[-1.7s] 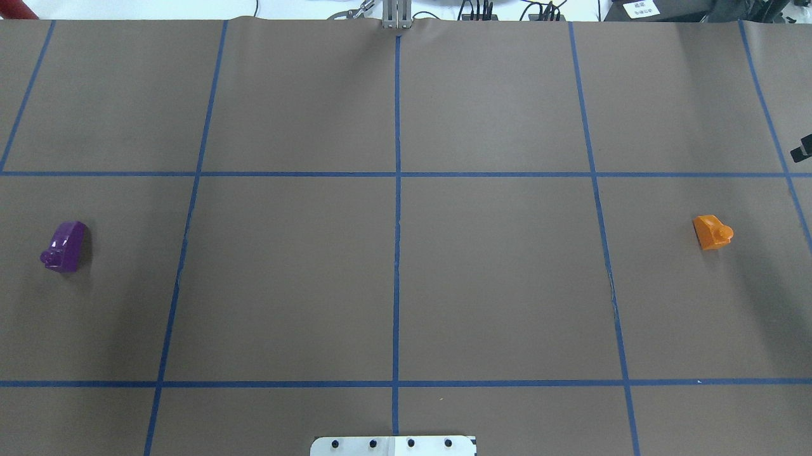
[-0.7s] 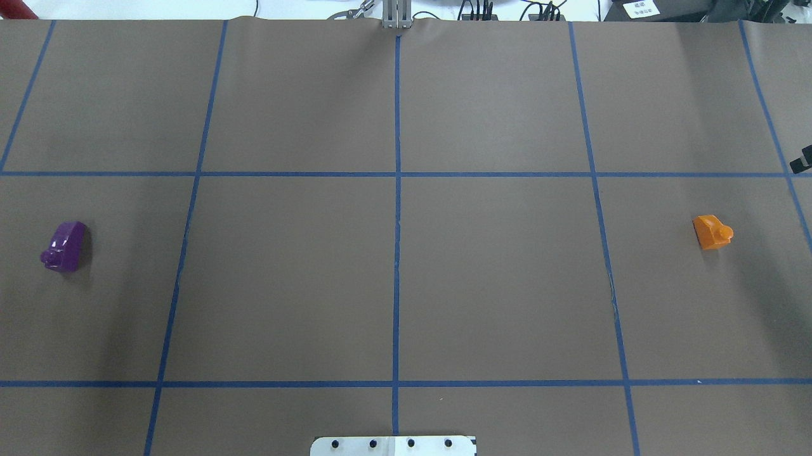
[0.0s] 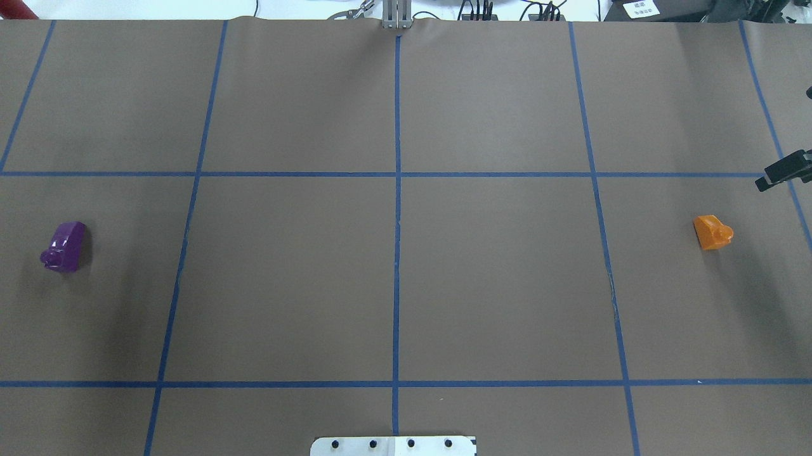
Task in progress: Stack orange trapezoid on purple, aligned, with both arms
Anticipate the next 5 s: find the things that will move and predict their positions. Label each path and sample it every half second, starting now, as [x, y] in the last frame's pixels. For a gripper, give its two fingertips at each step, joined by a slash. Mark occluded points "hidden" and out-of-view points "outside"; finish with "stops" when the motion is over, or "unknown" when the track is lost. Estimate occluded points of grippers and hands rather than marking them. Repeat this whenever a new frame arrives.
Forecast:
purple trapezoid block: [65, 247] [70, 248] [75, 250] [85, 247] [127, 223] [215, 213] [328, 219] [372, 223] [381, 233] [390, 242] [397, 250]
robot's left gripper: outside [17, 225]/[63, 226] [59, 243]/[103, 242] [81, 244]/[103, 244] [103, 230]/[120, 230] [218, 197]/[236, 197] [329, 214]/[347, 215] [367, 217]/[384, 218] [381, 229]/[398, 230] [384, 239]/[401, 240] [388, 244]/[405, 244]
robot's right gripper: [759, 186]/[799, 178] [746, 190]/[785, 180] [741, 192]/[779, 182] [738, 195]/[776, 185] [735, 197]/[773, 187] [734, 197]/[772, 186] [734, 197]/[772, 186] [735, 198]/[773, 188] stops

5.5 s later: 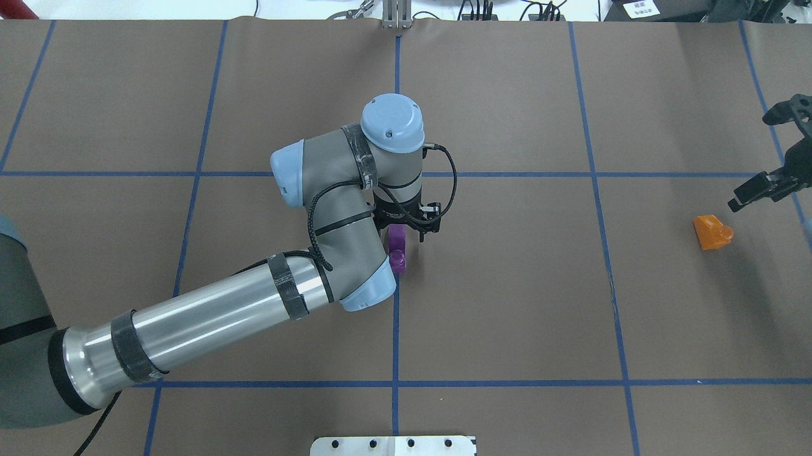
orange trapezoid block: [712, 232] [712, 232] [712, 232] [713, 232] [708, 227] [690, 210] [631, 199] [495, 206] [405, 235] [397, 243] [398, 247]
robot's left gripper: [382, 236]/[418, 238] [380, 206]/[428, 206] [377, 200]/[425, 199] [375, 200]/[423, 200] [375, 200]/[423, 200] [375, 199]/[423, 198] [328, 184]/[375, 184] [228, 189]/[274, 196] [198, 193]/[244, 201] stops
robot's right gripper: [732, 207]/[770, 197] [719, 202]/[759, 195] [689, 204]/[733, 203] [682, 221]/[725, 217] [693, 231]/[727, 228] [705, 236]/[721, 234] [626, 190]/[642, 191] [477, 212]/[495, 212] [396, 239]/[414, 239] [386, 246]/[404, 246] [388, 252]/[406, 252]

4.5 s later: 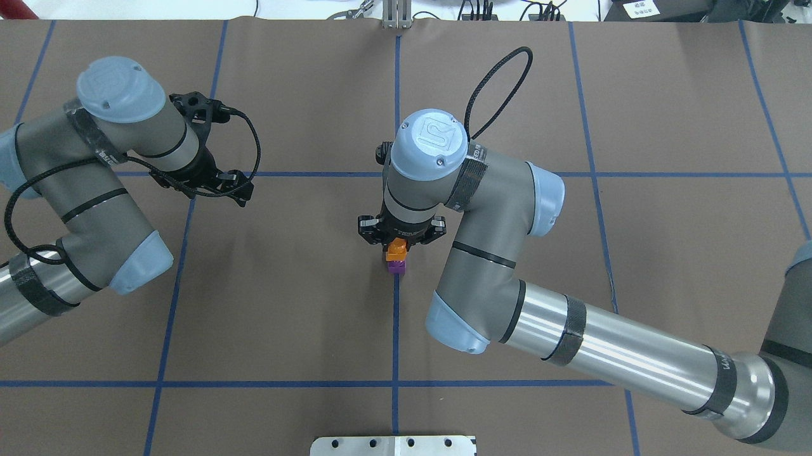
robot's left gripper: [197, 195]/[243, 202] [198, 194]/[244, 202] [199, 194]/[245, 202] [200, 193]/[246, 201] [201, 193]/[248, 200] [203, 193]/[249, 199] [180, 184]/[227, 191] [52, 162]/[99, 178] outside outside outside
robot's right gripper: [386, 247]/[404, 247] [388, 252]/[406, 252] [391, 255]/[409, 255] [391, 260]/[408, 259] [390, 262]/[408, 261] [383, 260]/[415, 258] [400, 212]/[451, 214] [544, 183]/[594, 184] [729, 178]/[782, 178] outside outside

